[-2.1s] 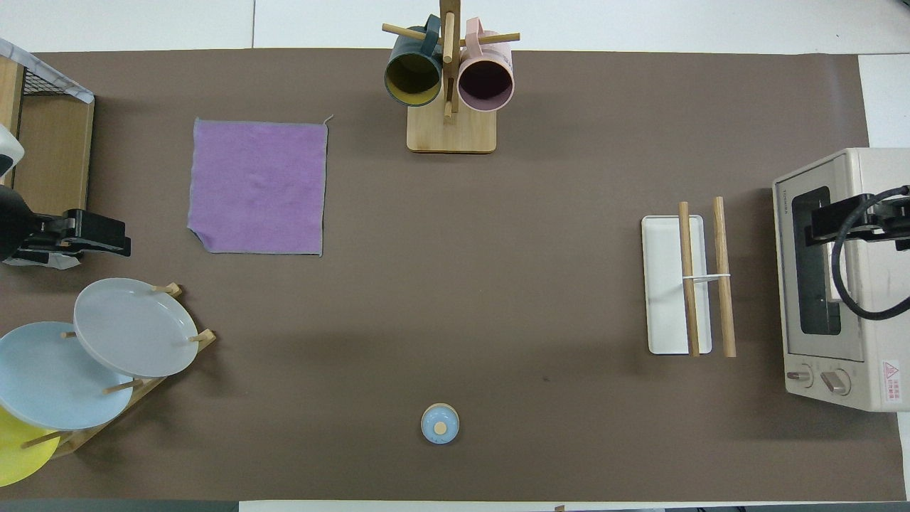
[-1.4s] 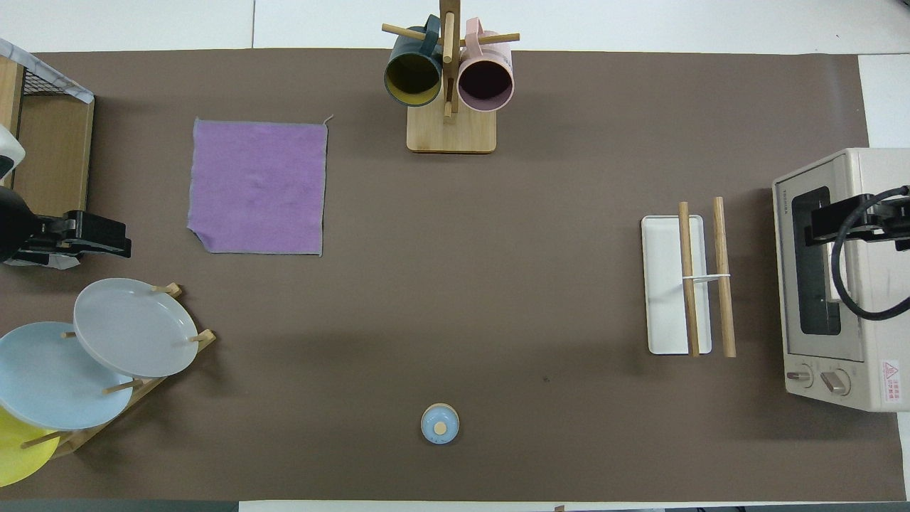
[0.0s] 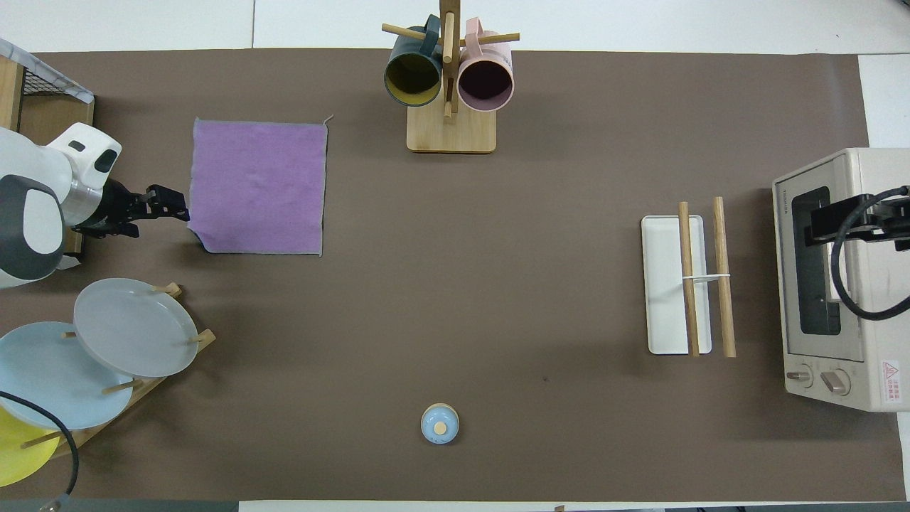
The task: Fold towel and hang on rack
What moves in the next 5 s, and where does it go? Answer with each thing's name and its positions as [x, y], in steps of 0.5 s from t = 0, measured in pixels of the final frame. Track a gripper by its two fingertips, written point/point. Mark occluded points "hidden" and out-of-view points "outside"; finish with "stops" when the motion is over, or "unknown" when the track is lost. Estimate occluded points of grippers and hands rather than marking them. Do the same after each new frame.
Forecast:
purple and grey towel: [257, 186] [257, 186] [257, 186] [257, 186] [257, 186] [260, 187] [285, 194] [309, 200] stops
robot's left gripper: [193, 208]/[153, 227] [187, 209]/[158, 226] [194, 217]/[171, 231] [191, 223]/[183, 228] [189, 228]/[188, 228] [194, 220]/[193, 220] [294, 223]/[293, 223] [340, 233]/[338, 233] [314, 213]/[275, 225] [310, 229]/[271, 246] [311, 232]/[284, 244]
robot's right gripper: [896, 239]/[811, 235] [896, 239]/[811, 235] [896, 236]/[811, 232] [894, 236]/[810, 233] [893, 235]/[809, 231] [879, 231]/[795, 229] [873, 231]/[790, 230] [872, 231]/[790, 230] [869, 233]/[787, 231] [846, 242]/[767, 243] [840, 241]/[760, 242]

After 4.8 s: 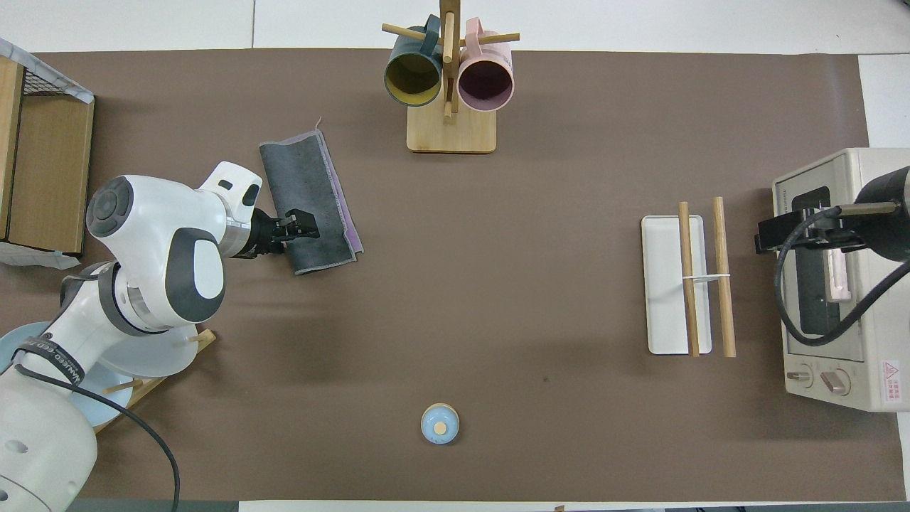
purple and grey towel: [310, 202] [311, 202] [308, 202] [324, 215] [364, 239] [407, 256] [426, 249] [431, 242] [432, 239] [450, 235] [516, 220]
robot's left gripper: [312, 229]/[280, 244] [301, 237]/[296, 239] [297, 227]/[296, 228] [312, 200]/[312, 201] [365, 219]/[365, 221] [412, 221]/[412, 223] [416, 218]/[417, 219] [416, 217]/[417, 218] [416, 217]/[417, 218] [420, 215]/[422, 223] [394, 179]/[408, 244]
robot's right gripper: [840, 241]/[760, 243] [839, 241]/[760, 243] [837, 241]/[758, 242] [740, 244]/[682, 211] [573, 233]/[563, 153] [465, 269]/[471, 186] [445, 275]/[452, 200] [449, 260]/[452, 191] [443, 220]/[444, 200] [447, 210]/[447, 209] [524, 206]/[524, 204]

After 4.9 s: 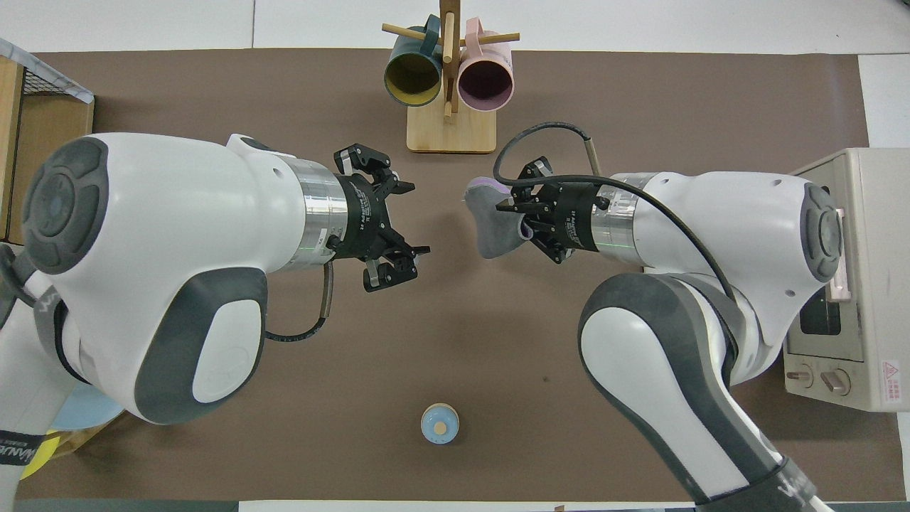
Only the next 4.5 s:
purple and grey towel: [496, 216] [597, 236] [670, 256] [702, 262] [707, 267] [697, 269] stops
robot's left gripper: [403, 188]/[417, 242] [313, 159]/[305, 231] [226, 169]/[184, 222] [148, 205]/[79, 231] [133, 237]/[54, 249] [133, 241]/[54, 248] [131, 243]/[52, 247] [131, 242]/[52, 245] [136, 239]/[58, 241] [138, 237]/[60, 239]
robot's right gripper: [506, 208]/[505, 206] [622, 211]/[622, 210] [718, 243]/[717, 242] [768, 250]/[767, 249] [778, 256]/[777, 255] [808, 260]/[760, 240] [842, 234]/[772, 213] [886, 230]/[806, 217] [909, 233]/[825, 224] outside/[836, 224]

